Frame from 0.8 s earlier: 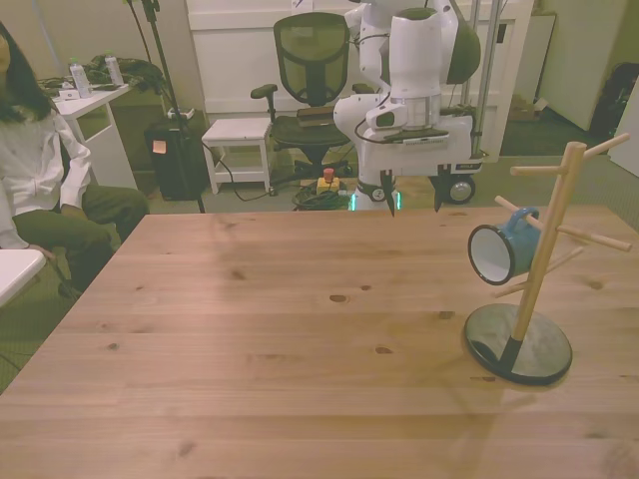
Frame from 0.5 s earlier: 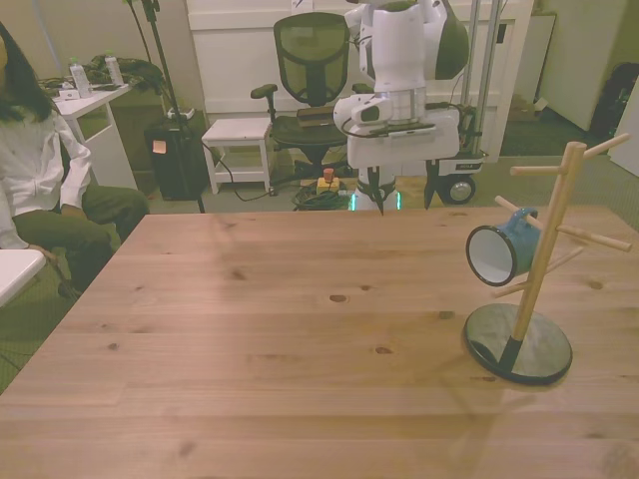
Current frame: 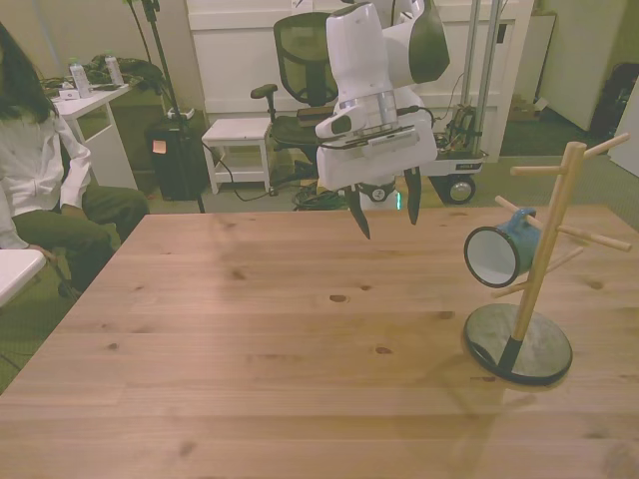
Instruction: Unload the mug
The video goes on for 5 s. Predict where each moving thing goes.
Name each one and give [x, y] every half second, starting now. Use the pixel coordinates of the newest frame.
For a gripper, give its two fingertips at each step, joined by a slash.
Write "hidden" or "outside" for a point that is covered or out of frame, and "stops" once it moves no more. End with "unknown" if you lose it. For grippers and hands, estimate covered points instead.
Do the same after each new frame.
blue enamel mug: [502, 249] [504, 249] [504, 249] [504, 249] [505, 249] [506, 249] [506, 249] [507, 247] [507, 245] [508, 239] [511, 227]
robot gripper: [369, 238]/[414, 225] [433, 250]/[466, 216] [450, 256]/[470, 217] [467, 261]/[474, 219] [480, 263]/[486, 221] [493, 265]/[497, 224] [500, 261]/[504, 226] [500, 250]/[503, 226] [500, 239]/[503, 226] [501, 227]/[503, 221] [502, 214]/[504, 208]

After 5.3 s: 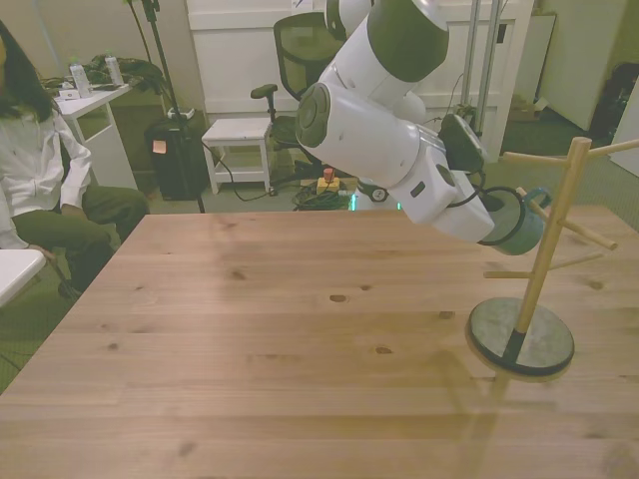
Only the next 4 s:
blue enamel mug: [513, 221] [500, 211] [487, 201] [444, 209] [381, 229] [319, 249] [291, 262] [286, 272] [281, 281]
robot gripper: [503, 206]/[505, 201] [491, 197]/[494, 192] [479, 188]/[482, 183] [441, 197]/[445, 193] [386, 219]/[392, 216] [331, 240]/[338, 238] [307, 254]/[315, 253] [302, 264]/[313, 263] [297, 274]/[311, 272]

